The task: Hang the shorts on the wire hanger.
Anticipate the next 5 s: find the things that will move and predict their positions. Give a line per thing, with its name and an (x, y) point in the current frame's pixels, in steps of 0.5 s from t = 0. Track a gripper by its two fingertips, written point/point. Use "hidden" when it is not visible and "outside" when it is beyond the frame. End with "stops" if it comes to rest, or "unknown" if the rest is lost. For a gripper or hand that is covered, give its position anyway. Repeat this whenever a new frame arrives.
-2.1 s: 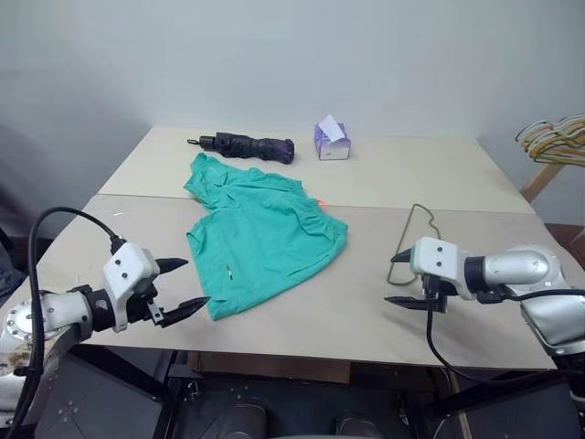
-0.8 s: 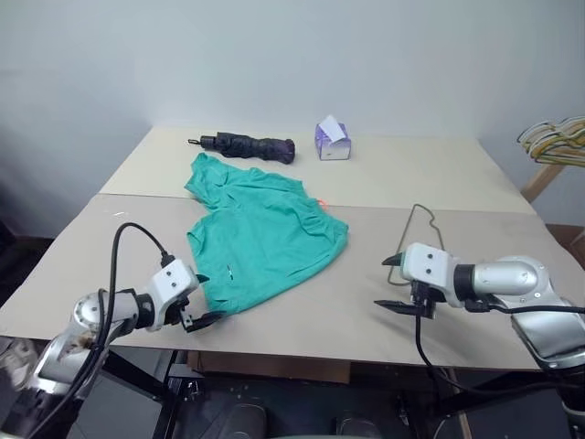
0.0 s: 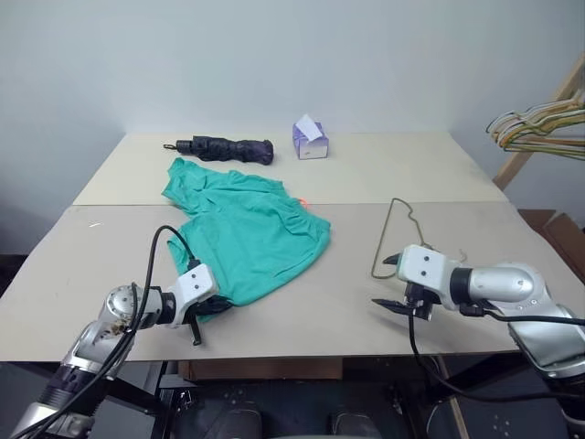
teal green shorts: (243, 232) (232, 232) (226, 230) (233, 235) (243, 251) (244, 234) (245, 157) (258, 120) (249, 231) (253, 267) (248, 277)
olive green wire hanger: (403, 241) (397, 239) (399, 240) (403, 240) (406, 241) (405, 241) (410, 241) (388, 235) (384, 236) (394, 240) (393, 239)
left gripper: (230, 300)/(233, 304) (215, 294)/(219, 300) (192, 287)/(197, 294) (188, 294)/(192, 300) (173, 316)/(176, 322) (161, 268)/(165, 275) (173, 97)/(177, 101) (147, 74)/(149, 80) (170, 261)/(172, 267) (175, 341)/(176, 356) (190, 296)/(186, 342)
right gripper: (382, 262)/(371, 300) (334, 229)/(326, 263) (301, 222)/(301, 245) (314, 247)/(313, 252) (327, 275)/(326, 280) (326, 244)/(324, 250) (326, 108)/(324, 113) (358, 98)/(355, 103) (333, 232)/(332, 238) (336, 286)/(336, 296) (346, 267)/(348, 294)

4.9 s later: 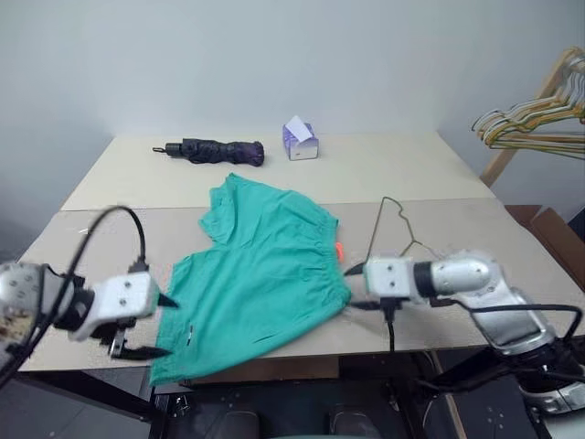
teal green shorts: (249, 276) (245, 278) (242, 279) stops
olive green wire hanger: (394, 240) (388, 237) (397, 238) (393, 237) (389, 237) (387, 234) (384, 231) (315, 167) (286, 170) (275, 169) (257, 152)
left gripper: (179, 306)/(173, 353) (233, 255)/(237, 298) (219, 241)/(223, 281) (232, 243)/(238, 283) (244, 245)/(253, 284) (248, 239)/(259, 278) (250, 231)/(263, 270) (282, 184)/(289, 184) (270, 159)/(275, 159) (261, 162)/(264, 163) (239, 142)/(241, 145)
right gripper: (343, 274)/(347, 305) (360, 235)/(348, 251) (385, 263)/(380, 271) (377, 252)/(370, 260) (369, 241)/(359, 250) (373, 243)/(367, 250) (380, 244)/(377, 249) (326, 212)/(323, 215) (304, 216)/(302, 220) (310, 221)/(306, 228) (330, 227)/(324, 242)

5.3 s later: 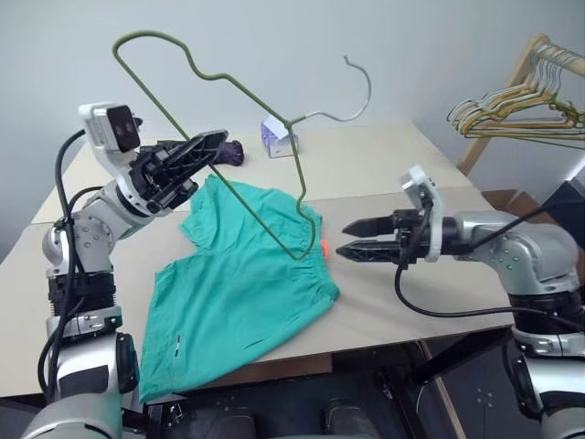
teal green shorts: (238, 281) (238, 281) (238, 281) (238, 280) (240, 279) (240, 279) (240, 280) (241, 279) (244, 278) (247, 272) (247, 268)
olive green wire hanger: (247, 142) (254, 143) (258, 144) (272, 149) (333, 179) (375, 235) (380, 261) (368, 260) (352, 251) (336, 226) (314, 200)
left gripper: (226, 131)/(228, 134) (233, 133)/(235, 137) (239, 134)/(241, 138) (238, 144)/(242, 150) (222, 201)/(234, 218) (226, 228)/(239, 252) (234, 234)/(247, 260) (234, 237)/(248, 262) (234, 240)/(249, 265) (233, 243)/(248, 268) (215, 203)/(228, 236)
right gripper: (342, 230)/(335, 251) (319, 244)/(317, 256) (303, 249)/(301, 256) (300, 253)/(298, 256) (341, 259)/(339, 263) (384, 299)/(382, 303) (395, 317)/(393, 320) (388, 316)/(386, 319) (378, 304)/(377, 308) (364, 277)/(363, 281) (350, 250)/(348, 254)

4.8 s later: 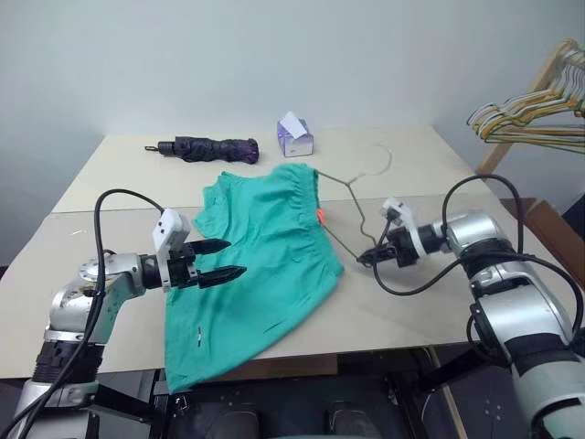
teal green shorts: (250, 265) (241, 273) (235, 280) (234, 283) (231, 284) (230, 282) (228, 278) (227, 273) (245, 268) (261, 268) (272, 265)
olive green wire hanger: (329, 203) (292, 197) (266, 208) (262, 215) (261, 213) (257, 203) (253, 192) (249, 180) (250, 182) (251, 192) (250, 198)
left gripper: (231, 243)/(247, 269) (190, 144)/(199, 187) (211, 179)/(211, 217) (214, 194)/(218, 212) (213, 197)/(218, 210) (209, 191)/(214, 203) (205, 182)/(210, 193) (201, 173)/(206, 184) (198, 177)/(204, 189) (198, 188)/(205, 200) (198, 192)/(204, 204)
right gripper: (358, 258)/(357, 262) (336, 238)/(335, 241) (319, 243)/(317, 247) (316, 248)/(314, 251) (316, 239)/(313, 247) (310, 238)/(306, 249) (301, 249)/(299, 256) (293, 259)/(291, 264) (314, 243)/(313, 247) (336, 228)/(335, 232) (350, 217)/(349, 220)

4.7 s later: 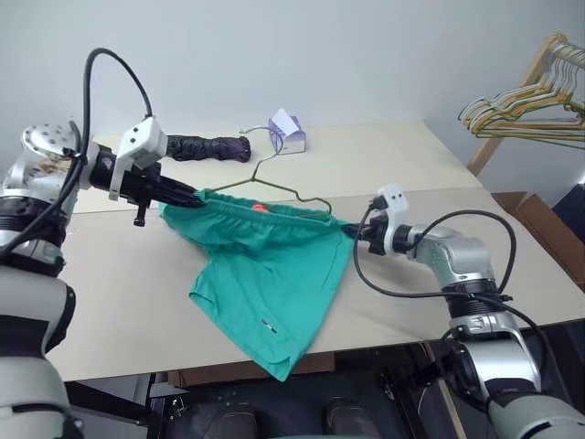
teal green shorts: (265, 270) (277, 262) (278, 247) (281, 245) (283, 244) (283, 244) (282, 243) (283, 246) (307, 241) (384, 247) (468, 233)
olive green wire hanger: (251, 197) (250, 198) (253, 187) (261, 186) (259, 184) (257, 184) (260, 181) (256, 184) (311, 173) (449, 189) (557, 170)
left gripper: (199, 192)/(206, 204) (197, 192)/(203, 204) (202, 183)/(209, 194) (210, 181)/(217, 193) (207, 180)/(214, 192) (205, 179)/(211, 191) (206, 177)/(212, 188) (203, 176)/(211, 196) (176, 125)/(190, 160) (209, 146)/(223, 183) (225, 152)/(239, 188)
right gripper: (343, 226)/(342, 230) (354, 211)/(353, 214) (336, 175)/(335, 179) (329, 172)/(329, 178) (340, 173)/(333, 198) (338, 164)/(333, 195) (328, 175)/(314, 207) (324, 187)/(310, 205) (364, 197)/(355, 205) (449, 212)/(442, 217) (528, 173)/(521, 178)

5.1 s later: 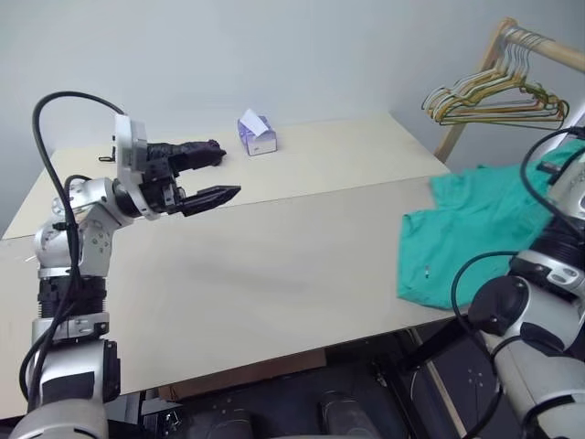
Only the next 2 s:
teal green shorts: (484, 229) (498, 237) (512, 245) (509, 246) (505, 247)
left gripper: (227, 152)/(241, 187) (223, 143)/(237, 180) (220, 134)/(233, 172) (218, 130)/(230, 169) (218, 130)/(229, 169)

